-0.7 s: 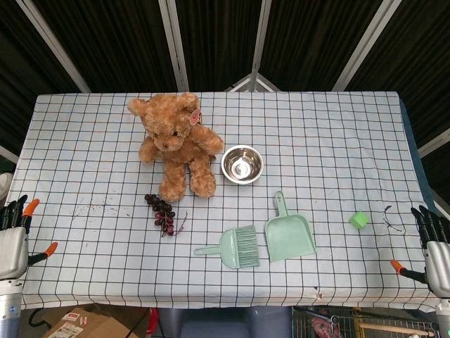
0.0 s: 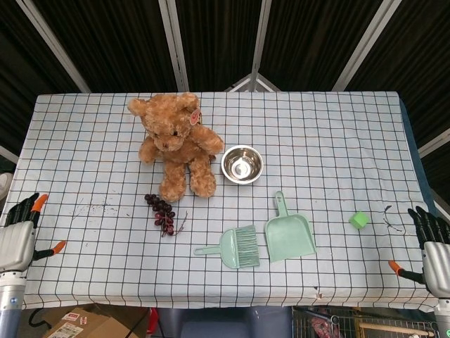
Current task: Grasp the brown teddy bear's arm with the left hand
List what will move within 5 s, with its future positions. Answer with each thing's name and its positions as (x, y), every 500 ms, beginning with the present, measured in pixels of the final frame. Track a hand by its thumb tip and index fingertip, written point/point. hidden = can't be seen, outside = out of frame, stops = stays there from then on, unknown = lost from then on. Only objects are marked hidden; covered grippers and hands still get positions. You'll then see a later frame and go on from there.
left robot hand: (65, 242)/(46, 195) (100, 212)/(84, 168) (130, 185)/(115, 145) (147, 166)/(133, 136) (157, 161)/(145, 138) (160, 158)/(149, 140) (156, 153)/(147, 140) (155, 153)/(146, 141) (155, 154)/(146, 141) stops
right robot hand: (390, 261)/(409, 209) (393, 260)/(414, 208) (397, 259)/(419, 208) stops

